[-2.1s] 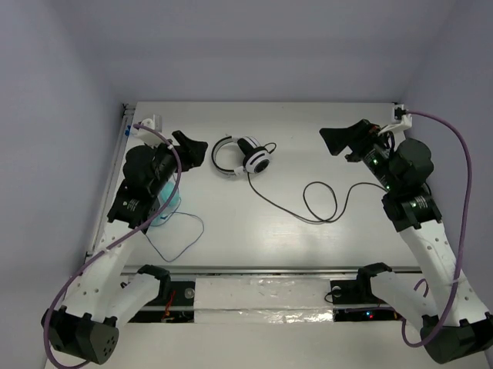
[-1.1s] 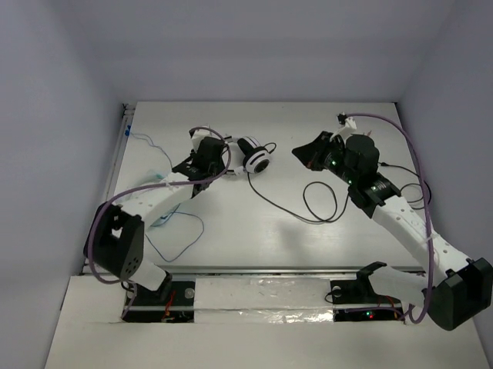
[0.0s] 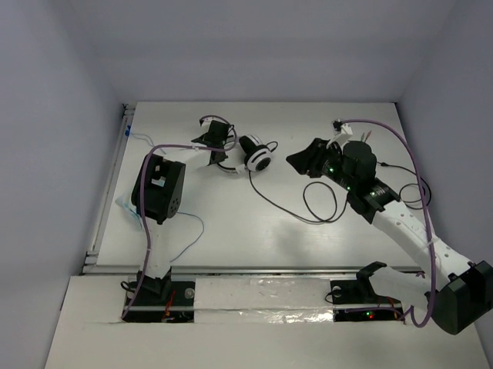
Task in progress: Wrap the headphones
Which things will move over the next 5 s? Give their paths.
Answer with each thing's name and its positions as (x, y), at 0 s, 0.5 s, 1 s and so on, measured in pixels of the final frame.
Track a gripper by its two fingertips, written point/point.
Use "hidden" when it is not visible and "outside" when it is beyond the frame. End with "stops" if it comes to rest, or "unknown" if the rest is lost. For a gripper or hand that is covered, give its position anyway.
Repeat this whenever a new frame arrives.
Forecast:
black and white wired headphones: (244, 154) (240, 131) (241, 123) (237, 110) (231, 96) (225, 116) (235, 144) (253, 171) (257, 185) (263, 192) (261, 172)
robot's left gripper: (216, 160)/(218, 159) (209, 139)/(211, 139) (211, 118)/(214, 118) (209, 109)/(211, 108) (200, 93)/(203, 92) (198, 137)/(199, 135) (206, 147)/(208, 146) (222, 165)/(225, 165) (231, 172)/(233, 173) (238, 172)/(240, 172) (241, 154)/(243, 155)
robot's right gripper: (286, 158)/(293, 158) (287, 159)/(288, 159) (272, 157)/(288, 155) (271, 169)/(285, 168) (277, 183)/(283, 183) (269, 191)/(269, 191) (250, 212)/(250, 212) (262, 193)/(262, 193) (284, 171)/(284, 171) (292, 157)/(296, 156) (276, 164)/(278, 164)

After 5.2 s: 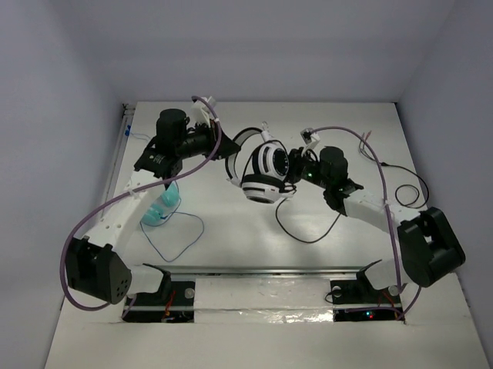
black and white wired headphones: (260, 165) (258, 138) (247, 112) (232, 112) (242, 161) (256, 186) (267, 199) (278, 204) (268, 200) (266, 193) (262, 170)
robot's left gripper: (239, 146)/(240, 147) (235, 126)/(237, 125) (213, 107)/(215, 106) (191, 118)/(194, 117) (208, 161)/(211, 160) (222, 175)/(224, 175) (235, 184)/(237, 185) (254, 189)/(256, 190) (247, 180)/(249, 181) (248, 175)/(250, 175) (235, 151)/(238, 151)
robot's right gripper: (267, 169)/(269, 168) (256, 179)/(258, 179) (233, 215)/(235, 214) (243, 243)/(243, 243) (259, 203)/(259, 203) (260, 192)/(260, 192) (281, 159)/(281, 159) (283, 151)/(283, 151) (288, 155)/(288, 155) (288, 164)/(292, 164) (285, 184)/(285, 183)

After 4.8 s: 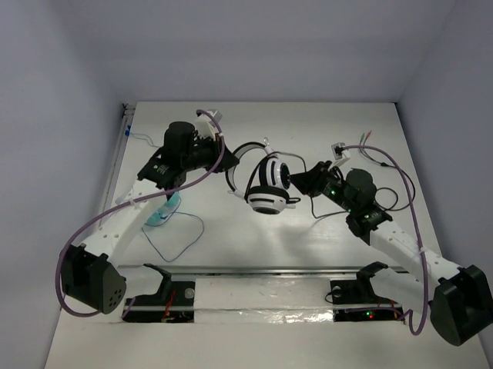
black and white wired headphones: (262, 179) (262, 152) (257, 129) (238, 114) (230, 138) (245, 169) (258, 185) (267, 206) (273, 207) (270, 202) (264, 185)
robot's left gripper: (237, 160)/(240, 160) (232, 134)/(235, 134) (229, 120)/(231, 119) (199, 116)/(201, 114) (189, 142)/(191, 141) (212, 164)/(215, 163) (226, 176)/(229, 176) (233, 190)/(235, 190) (243, 192)/(245, 192) (249, 185)/(251, 185) (244, 165)/(245, 165)
robot's right gripper: (287, 176)/(290, 176) (277, 193)/(277, 193) (261, 207)/(263, 206) (245, 235)/(247, 234) (253, 227)/(253, 227) (251, 213)/(251, 213) (260, 199)/(260, 199) (281, 169)/(281, 169) (283, 159)/(284, 159) (286, 158)/(287, 158) (286, 170)/(287, 170)

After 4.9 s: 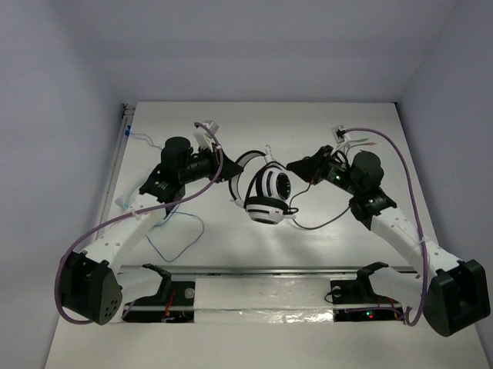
black and white wired headphones: (263, 189) (264, 172) (261, 140) (246, 115) (239, 135) (245, 178) (258, 193) (266, 209) (258, 198) (259, 178) (263, 149)
robot's left gripper: (242, 168)/(244, 168) (244, 155)/(245, 155) (234, 127)/(236, 126) (214, 116)/(215, 115) (188, 131)/(191, 129) (210, 174)/(212, 174) (225, 186)/(227, 186) (236, 189)/(239, 190) (231, 179)/(233, 179) (243, 164)/(245, 165) (236, 130)/(238, 130)
robot's right gripper: (287, 164)/(288, 164) (283, 176)/(284, 176) (266, 203)/(267, 203) (245, 235)/(247, 234) (245, 258)/(245, 258) (259, 220)/(259, 220) (270, 201)/(270, 201) (287, 165)/(287, 165) (296, 155)/(296, 155) (280, 173)/(280, 173) (263, 201)/(265, 201)

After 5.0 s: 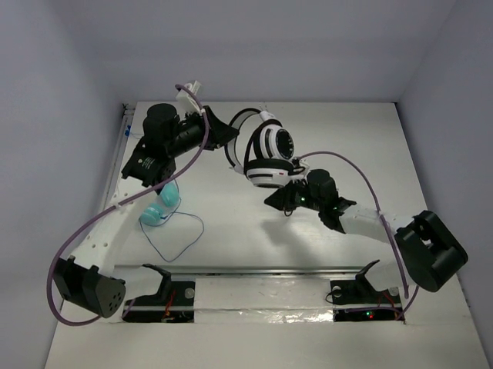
black and white wired headphones: (263, 149) (246, 115) (227, 128) (247, 185) (261, 212) (266, 213) (266, 207) (264, 188) (265, 174) (267, 167) (267, 164)
robot's left gripper: (236, 130)/(238, 130) (208, 112)/(210, 111) (191, 134)/(193, 133) (212, 180)/(215, 179) (227, 198)/(230, 198) (239, 192)/(241, 193) (240, 185)/(242, 186) (232, 166)/(235, 167) (234, 146)/(237, 147) stops
robot's right gripper: (263, 201)/(265, 201) (242, 230)/(242, 230) (239, 246)/(239, 246) (252, 207)/(252, 207) (279, 175)/(279, 175) (285, 163)/(287, 162) (277, 184)/(279, 183) (272, 183)/(275, 182) (268, 189)/(271, 188) (277, 186)/(283, 184) (275, 183)/(285, 182)

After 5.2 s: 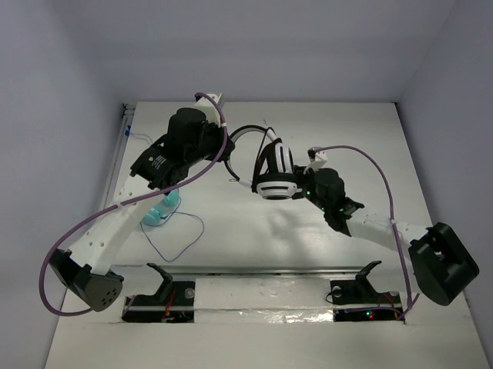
black and white wired headphones: (267, 164) (268, 159) (270, 145) (268, 143) (265, 151) (264, 158) (266, 167) (266, 186) (269, 187) (271, 183) (271, 183)
robot's left gripper: (232, 144)/(235, 145) (233, 145)/(236, 145) (232, 124)/(235, 124) (233, 124)/(236, 123) (232, 147)/(234, 146) (232, 164)/(235, 162) (232, 172)/(235, 171) (232, 186)/(235, 185) (235, 184)/(238, 183) (227, 164)/(254, 157) (203, 133)/(233, 126)
robot's right gripper: (274, 180)/(283, 179) (273, 172)/(273, 172) (272, 181)/(272, 181) (260, 194)/(260, 194) (261, 195)/(261, 195) (260, 181)/(260, 181) (261, 170)/(262, 171) (258, 170)/(259, 171) (278, 149)/(282, 156) (324, 141)/(340, 154) (335, 150)/(356, 163)

